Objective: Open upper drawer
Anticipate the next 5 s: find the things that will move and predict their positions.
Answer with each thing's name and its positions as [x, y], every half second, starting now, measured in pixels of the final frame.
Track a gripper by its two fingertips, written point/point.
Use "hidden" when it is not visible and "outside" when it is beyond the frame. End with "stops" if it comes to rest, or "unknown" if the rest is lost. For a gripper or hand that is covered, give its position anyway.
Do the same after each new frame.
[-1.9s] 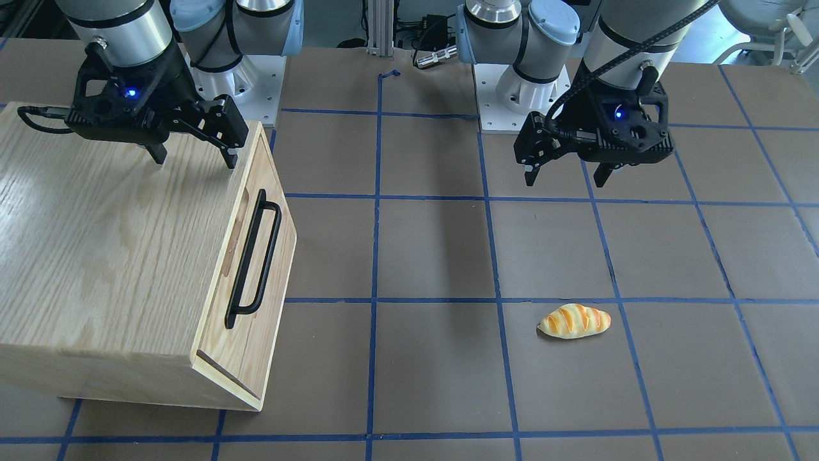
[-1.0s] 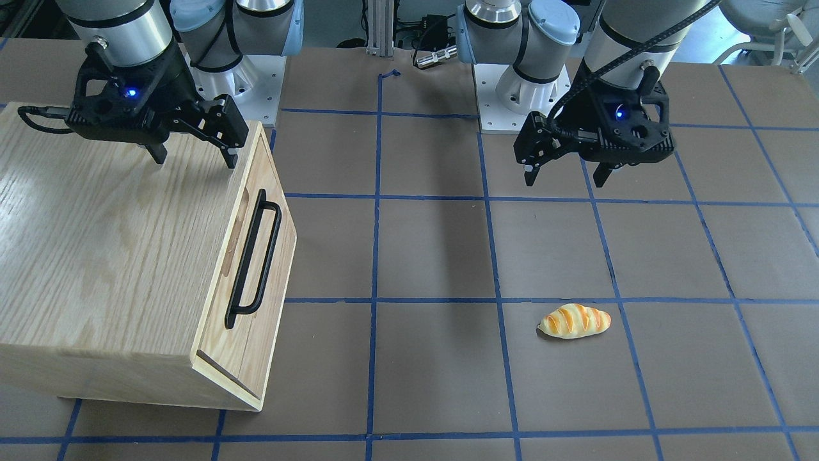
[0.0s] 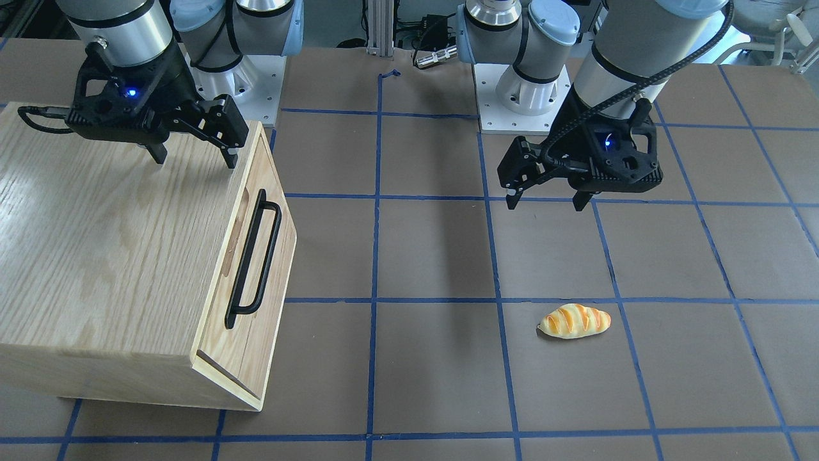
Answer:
robot's left gripper: [572, 206]/[511, 204] [497, 219]/[434, 217] [424, 246]/[360, 239] [374, 258]/[309, 250] [348, 259]/[284, 251] [329, 252]/[266, 241] [327, 254]/[265, 244] [323, 253]/[262, 243] [322, 255]/[261, 244] [322, 261]/[262, 251] [330, 265]/[270, 257]

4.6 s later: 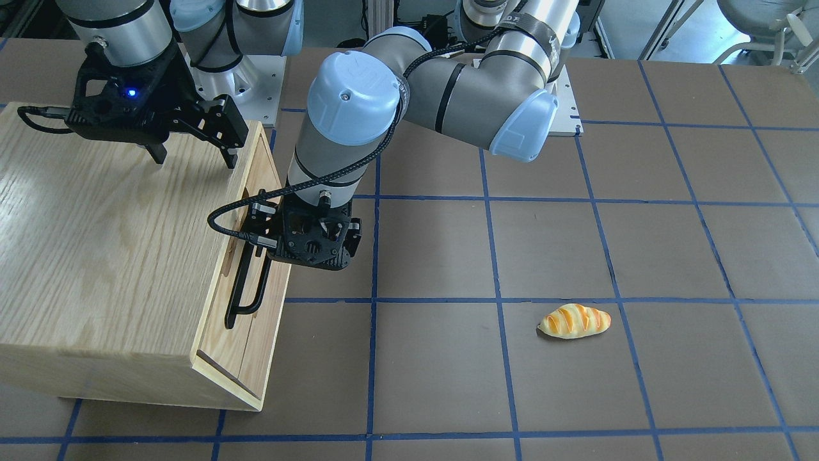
wooden upper drawer with black handle: [154, 261] [157, 261] [161, 261] [169, 261] [181, 262] [192, 262] [203, 263] [214, 264] [227, 264] [241, 265] [256, 266]
robot's left gripper: [322, 261]/[262, 251] [334, 267]/[274, 259] [337, 267]/[277, 260] [341, 268]/[281, 261] [349, 270]/[289, 264] [364, 274]/[303, 269] [378, 279]/[317, 275] [388, 282]/[327, 278] [407, 287]/[346, 285] [417, 290]/[356, 288] [431, 289]/[370, 288]

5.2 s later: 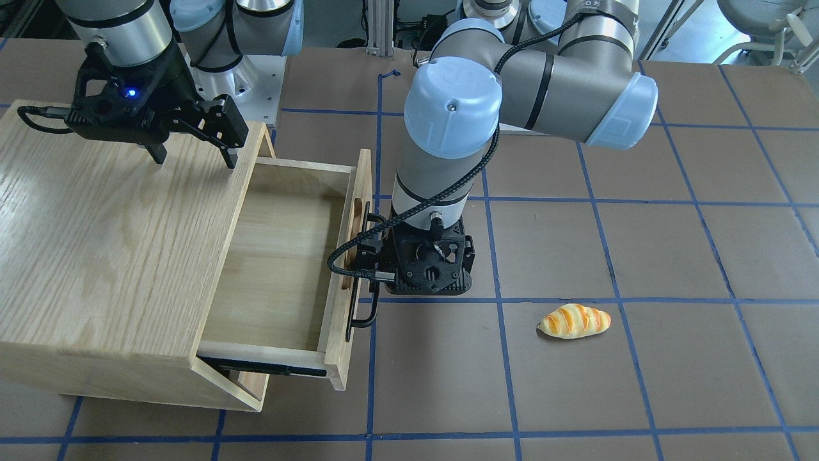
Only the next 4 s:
robot's left gripper: [436, 287]/[375, 287] [448, 288]/[387, 288] [453, 284]/[391, 284] [466, 258]/[402, 258] [551, 233]/[484, 235] [618, 213]/[551, 213] [626, 197]/[561, 196] [623, 193]/[559, 192] [622, 189]/[558, 188]

